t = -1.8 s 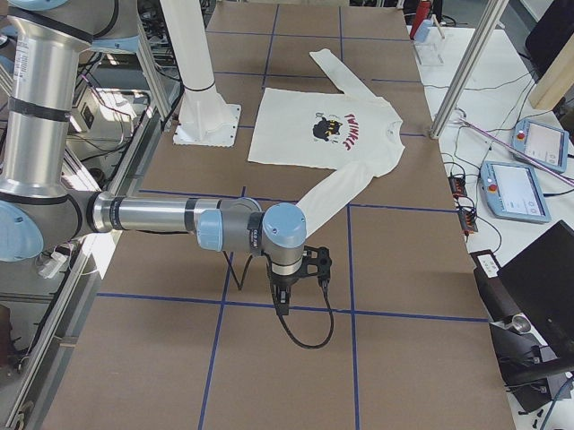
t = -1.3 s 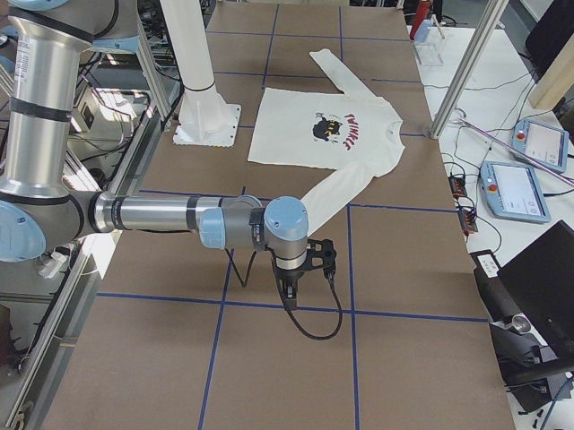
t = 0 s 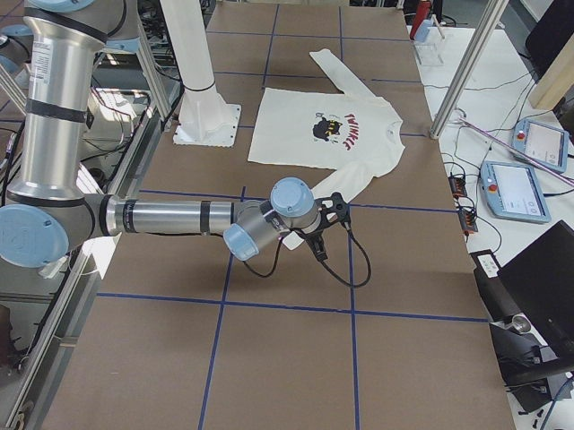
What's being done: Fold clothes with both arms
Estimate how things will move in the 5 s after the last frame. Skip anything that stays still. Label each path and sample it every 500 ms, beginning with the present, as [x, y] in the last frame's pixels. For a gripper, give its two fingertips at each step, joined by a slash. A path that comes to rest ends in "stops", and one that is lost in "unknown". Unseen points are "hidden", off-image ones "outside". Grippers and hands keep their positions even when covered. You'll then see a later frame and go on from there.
robot's right gripper: [313, 223]/[322, 250] [296, 218]/[300, 242] [291, 228]/[292, 245] [292, 237]/[293, 252] [292, 237]/[293, 251] [294, 239]/[294, 240] [302, 213]/[302, 213] [331, 166]/[331, 166] [360, 101]/[360, 101] [366, 78]/[366, 78] [359, 86]/[359, 86]

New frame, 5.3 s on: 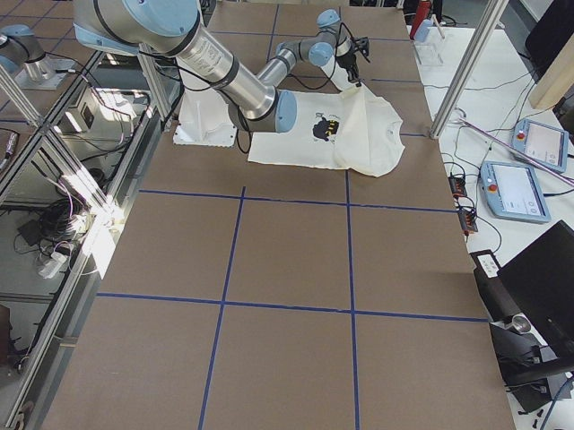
robot's left gripper: outside outside outside [340, 18]/[331, 25] [323, 33]/[315, 40] [312, 43]/[304, 52] [311, 51]/[305, 58] [311, 53]/[305, 58] [310, 54]/[308, 57] [316, 50]/[316, 50] [325, 46]/[325, 46]
robot's right gripper: [355, 82]/[355, 82] [358, 68]/[355, 78] [371, 66]/[370, 79] [381, 105]/[386, 122] [366, 165]/[377, 186] [344, 190]/[354, 214] stops

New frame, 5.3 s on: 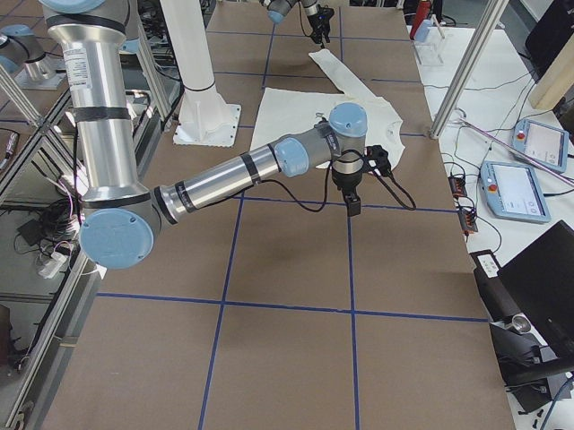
robot's left gripper: [328, 43]/[322, 49] [327, 42]/[319, 51] [324, 46]/[315, 54] [321, 48]/[311, 57] [319, 50]/[310, 58] [318, 51]/[310, 58] [316, 54]/[313, 57] [316, 54]/[316, 55] [336, 48]/[336, 48] [365, 49]/[365, 50] [372, 68]/[372, 68]
robot's right gripper: [341, 190]/[351, 215] [340, 192]/[350, 216] [340, 192]/[350, 216] [340, 192]/[349, 217] [339, 192]/[349, 217] [339, 193]/[348, 217] [339, 193]/[348, 217] [338, 193]/[348, 217] [336, 196]/[346, 221] [324, 222]/[335, 247] [318, 233]/[327, 259]

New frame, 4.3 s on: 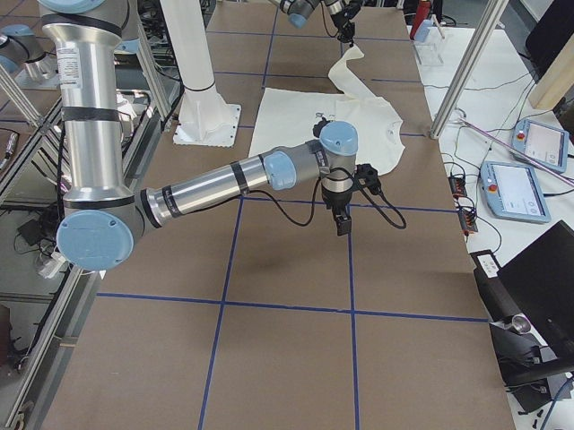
robot's left gripper: [355, 48]/[355, 49] [374, 58]/[374, 58] [362, 94]/[362, 95] [351, 120]/[351, 121] [345, 123]/[342, 132] [351, 98]/[345, 107] [365, 56]/[354, 66] [373, 26]/[361, 38] stops
robot's right gripper: [329, 212]/[340, 236] [319, 232]/[328, 257] [317, 234]/[326, 260] [317, 235]/[326, 261] [320, 229]/[330, 254] [342, 193]/[355, 217] [351, 142]/[365, 160] [343, 123]/[353, 134] [341, 130]/[351, 136] [341, 139]/[352, 142] [338, 143]/[349, 145]

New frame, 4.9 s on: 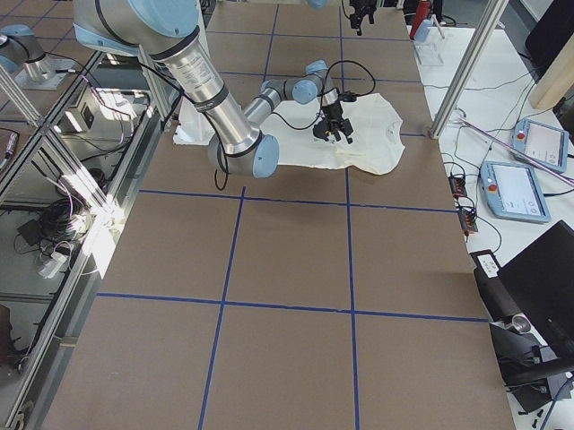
robot's left gripper: [371, 25]/[359, 36] [370, 25]/[359, 36] [369, 23]/[358, 34] [367, 22]/[356, 33] [352, 30]/[345, 39] [320, 49]/[316, 55] [289, 69]/[288, 75] [271, 85]/[272, 89] [268, 87]/[270, 91] stops
robot's right gripper: [339, 142]/[350, 144] [339, 147]/[351, 148] [352, 162]/[365, 163] [360, 156]/[375, 160] [338, 137]/[347, 151] [305, 121]/[303, 140] [273, 118]/[265, 136] [269, 119]/[260, 136] stops

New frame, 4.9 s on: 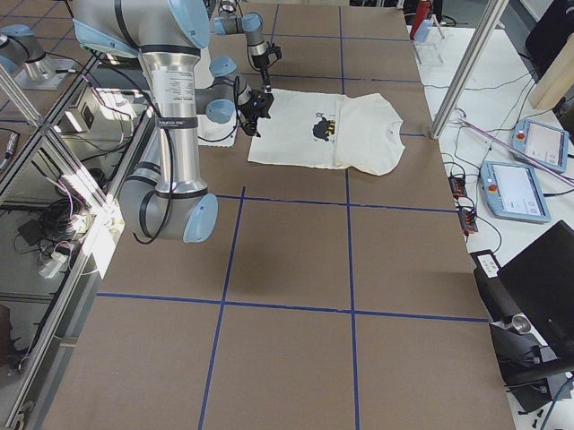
cream long-sleeve printed shirt: [326, 130] [326, 130] [326, 130] [326, 130] [326, 130] [327, 130] [327, 130] [313, 124] [297, 118] [307, 123] [315, 126]
robot's left gripper: [269, 90]/[269, 92] [268, 92]/[268, 92] [268, 91]/[268, 91] [268, 91]/[268, 91] [267, 91]/[268, 91] [267, 91]/[268, 91] [266, 89]/[267, 89] [254, 58]/[254, 59] [252, 38]/[252, 38] [291, 47]/[291, 47] [319, 52]/[319, 53]
robot's right gripper: [269, 119]/[260, 136] [268, 120]/[259, 137] [265, 130]/[257, 143] [261, 149]/[253, 159] [256, 156]/[249, 165] [255, 157]/[252, 162] [254, 155]/[254, 156] [241, 128]/[241, 128] [238, 116]/[238, 116] [285, 112]/[285, 113] [323, 128]/[323, 128]

